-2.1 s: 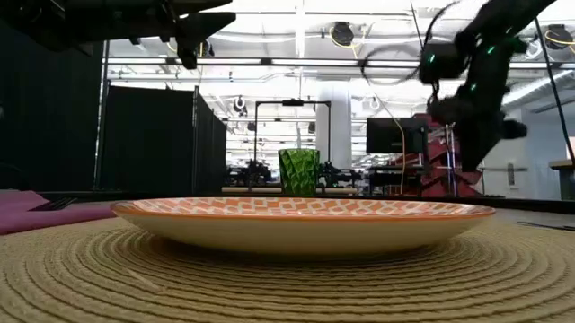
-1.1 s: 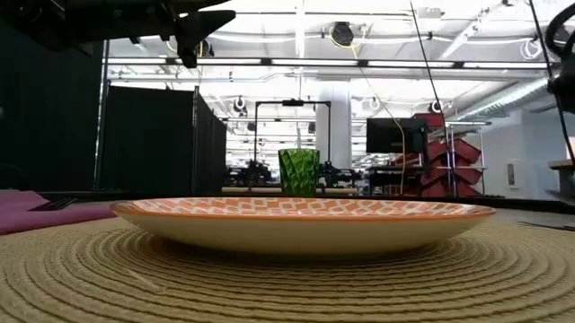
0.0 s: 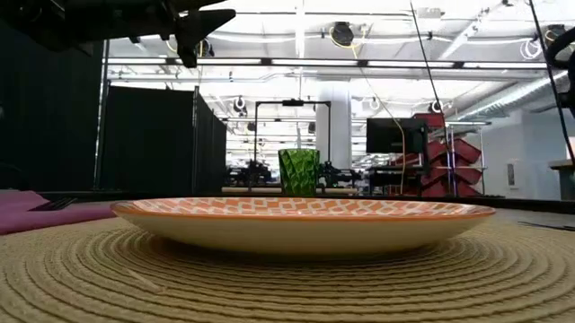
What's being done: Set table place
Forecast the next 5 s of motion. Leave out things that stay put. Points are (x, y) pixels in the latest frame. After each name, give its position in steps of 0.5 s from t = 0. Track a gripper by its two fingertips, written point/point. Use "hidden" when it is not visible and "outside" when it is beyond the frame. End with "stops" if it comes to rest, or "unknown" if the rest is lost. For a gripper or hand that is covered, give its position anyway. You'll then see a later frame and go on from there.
green textured drinking glass: (299, 175) (299, 175) (299, 175) (299, 175) (299, 175) (299, 175) (299, 175) (301, 174) (307, 173) (326, 129) (390, 113)
left gripper: (229, 0)/(236, 13) (229, 0)/(236, 13) (229, 0)/(236, 13) (232, 1)/(236, 17) (227, 5)/(230, 20) (220, 8)/(222, 24) (218, 12)/(220, 27) (218, 13)/(220, 29) (218, 15)/(220, 29) (218, 12)/(219, 27) (216, 6)/(218, 22)
right gripper: outside outside outside (541, 127)/(555, 129) (454, 127)/(465, 132) (346, 127)/(353, 135) (314, 141)/(321, 148) (312, 150)/(320, 157) (318, 174)/(326, 178) (334, 136)/(341, 139) (400, 120)/(407, 122)

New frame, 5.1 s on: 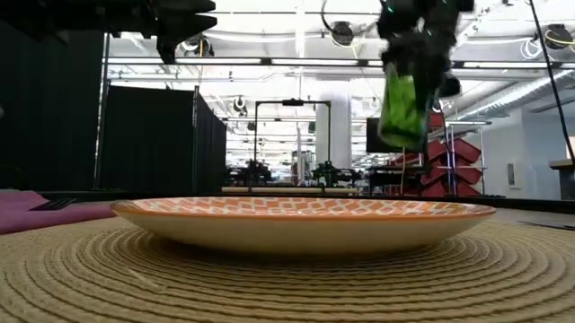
green textured drinking glass: (404, 112) (443, 137) (448, 149) (453, 161) (457, 170) stops
left gripper: (216, 5)/(217, 21) (216, 4)/(217, 20) (212, 5)/(215, 16) (209, 5)/(213, 11) (207, 5)/(211, 8) outside (153, 31)/(157, 45) (153, 75)/(152, 85) (154, 83)/(152, 91) stops
right gripper: (415, 118)/(422, 120) (446, 148)/(453, 149) (447, 132)/(453, 133) (448, 117)/(453, 118) (448, 104)/(454, 105) outside (502, 4)/(508, 5) (493, 29)/(496, 32) (486, 49)/(489, 52) stops

